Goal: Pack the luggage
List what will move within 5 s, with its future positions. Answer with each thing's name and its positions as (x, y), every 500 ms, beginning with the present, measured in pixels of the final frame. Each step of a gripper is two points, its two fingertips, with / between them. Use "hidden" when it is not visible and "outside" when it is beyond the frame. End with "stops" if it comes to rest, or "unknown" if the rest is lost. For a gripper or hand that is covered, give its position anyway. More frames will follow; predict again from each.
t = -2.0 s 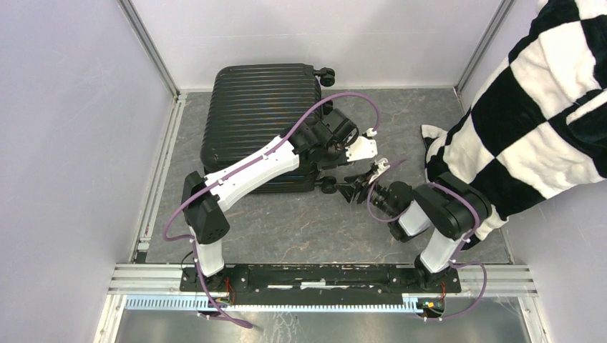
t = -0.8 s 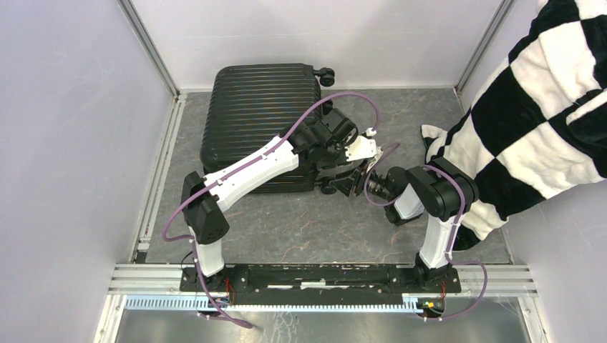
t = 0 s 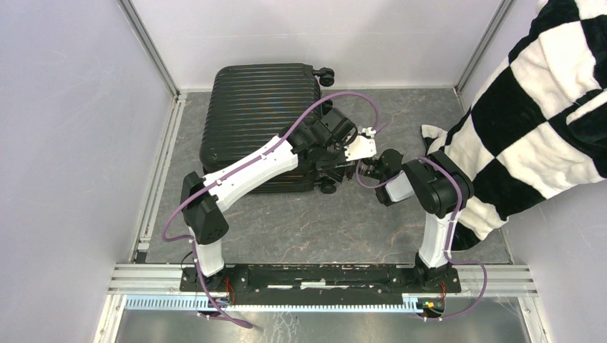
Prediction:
black ribbed hard-shell suitcase: (262, 128) (261, 127) (261, 128) (268, 127) (275, 127) (276, 128) (275, 141) (276, 153) (281, 156) (268, 138) (267, 135)
robot's left gripper: (326, 147)/(328, 160) (325, 147)/(327, 160) (325, 147)/(327, 160) (335, 146)/(338, 159) (346, 137)/(351, 150) (346, 137)/(352, 149) (350, 136)/(356, 148) (350, 117)/(365, 139) (283, 73)/(307, 92) (176, 100)/(204, 108) (150, 116)/(175, 119)
robot's right gripper: (319, 170)/(322, 161) (318, 170)/(318, 170) (319, 176)/(319, 176) (323, 182)/(323, 182) (319, 182)/(319, 182) (293, 188)/(293, 188) (253, 208)/(253, 208) (291, 227)/(291, 226) (316, 212)/(325, 199) (324, 156)/(334, 153) (340, 148)/(350, 147)

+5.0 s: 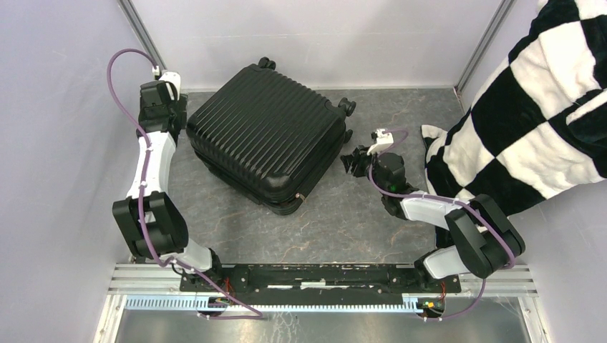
black ribbed hard-shell suitcase: (267, 135) (269, 135) (270, 134) (270, 134) (274, 132) (286, 127) stops
robot's left gripper: (150, 116)/(175, 118) (182, 107)/(203, 112) (210, 121)/(227, 134) (175, 126)/(193, 130) (172, 141)/(189, 141) (209, 160)/(223, 165) (200, 154)/(215, 159) (200, 158)/(214, 163) (198, 158)/(213, 163) (198, 157)/(212, 162) (212, 153)/(224, 158)
robot's right gripper: (342, 155)/(352, 153) (343, 143)/(353, 142) (346, 133)/(359, 133) (361, 164)/(374, 163) (353, 168)/(365, 167) (354, 168)/(366, 164) (353, 170)/(364, 161) (348, 172)/(354, 160) (346, 170)/(350, 161) (347, 164)/(347, 164) (344, 175)/(344, 174)

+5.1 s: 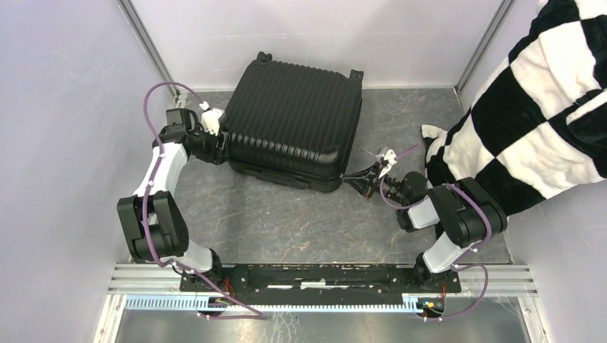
robot's left gripper: (217, 153)/(229, 158) (225, 155)/(236, 159) (242, 182)/(249, 195) (245, 181)/(250, 201) (254, 175)/(257, 196) (265, 182)/(265, 183) (281, 189)/(281, 189) (289, 200)/(289, 200) (286, 184)/(284, 211) (229, 153)/(239, 173) (183, 124)/(200, 125)
robot's right gripper: (342, 178)/(343, 177) (331, 185)/(332, 185) (333, 184)/(334, 184) (334, 184)/(334, 184) (336, 185)/(336, 185) (336, 185)/(336, 185) (334, 189)/(335, 189) (316, 197)/(316, 196) (322, 196)/(328, 193) (348, 184)/(356, 183) (353, 175)/(362, 175)

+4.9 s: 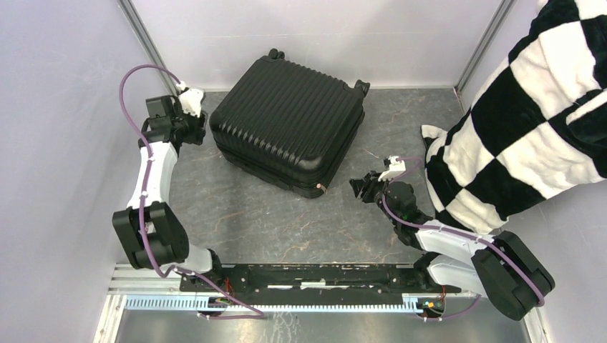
robot's left gripper: (191, 128)/(205, 132) (193, 121)/(211, 118) (219, 133)/(233, 136) (221, 161)/(232, 170) (215, 153)/(228, 158) (215, 153)/(228, 158) (214, 152)/(228, 157) (215, 152)/(228, 157) (215, 152)/(228, 157) (217, 157)/(230, 160) (218, 158)/(231, 159)
robot's right gripper: (351, 179)/(360, 178) (361, 152)/(370, 154) (355, 122)/(362, 123) (348, 126)/(355, 126) (366, 162)/(374, 161) (358, 165)/(364, 158) (356, 163)/(363, 156) (357, 163)/(358, 162) (359, 166)/(359, 166) (354, 172)/(354, 172) (342, 183)/(342, 183)

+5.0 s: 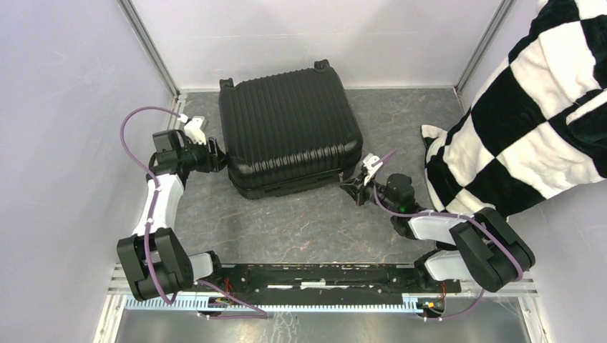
black ribbed hard-shell suitcase: (290, 133) (296, 135) (301, 137) (301, 138) (301, 134) (301, 134) (301, 134) (326, 141) (331, 150) (321, 147) (306, 142)
robot's left gripper: (219, 158)/(231, 159) (226, 161)/(238, 163) (232, 164)/(243, 166) (215, 152)/(227, 153) (199, 114)/(213, 111) (209, 105)/(224, 101) (218, 108)/(232, 103) (241, 122)/(254, 125) (242, 145)/(256, 162) (237, 140)/(245, 166) (234, 144)/(236, 165)
robot's right gripper: (340, 184)/(340, 184) (307, 198)/(307, 198) (266, 217)/(267, 214) (336, 193)/(345, 190) (363, 170)/(371, 172) (378, 153)/(384, 156) (375, 167)/(382, 170) (399, 156)/(407, 161) (400, 157)/(408, 163) (383, 145)/(391, 149) (374, 139)/(383, 144)

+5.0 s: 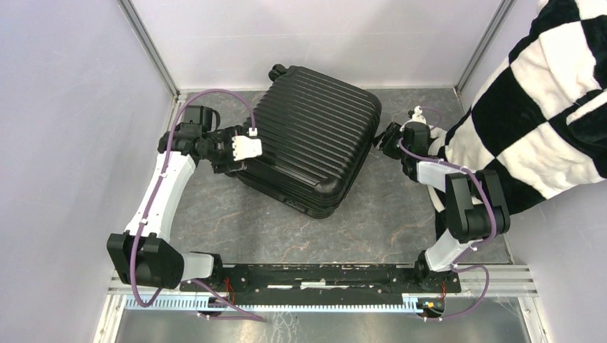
black ribbed hard-shell suitcase: (305, 141) (305, 141) (302, 135) (297, 130) (296, 132) (296, 130) (296, 130) (294, 128) (294, 128) stops
robot's left gripper: (234, 144)/(236, 165) (218, 135)/(222, 163) (231, 134)/(233, 159) (231, 145)/(232, 162) (229, 147)/(232, 164) (230, 146)/(234, 162) (229, 145)/(233, 162) (227, 145)/(231, 161) (226, 144)/(231, 161) stops
robot's right gripper: (374, 140)/(383, 145) (373, 164)/(383, 168) (365, 158)/(374, 162) (355, 136)/(365, 139) (379, 184)/(390, 186) (353, 188)/(364, 181) (349, 180)/(359, 170) (347, 182)/(352, 177) (347, 178)/(354, 169) (344, 177)/(348, 171) (343, 175)/(343, 174)

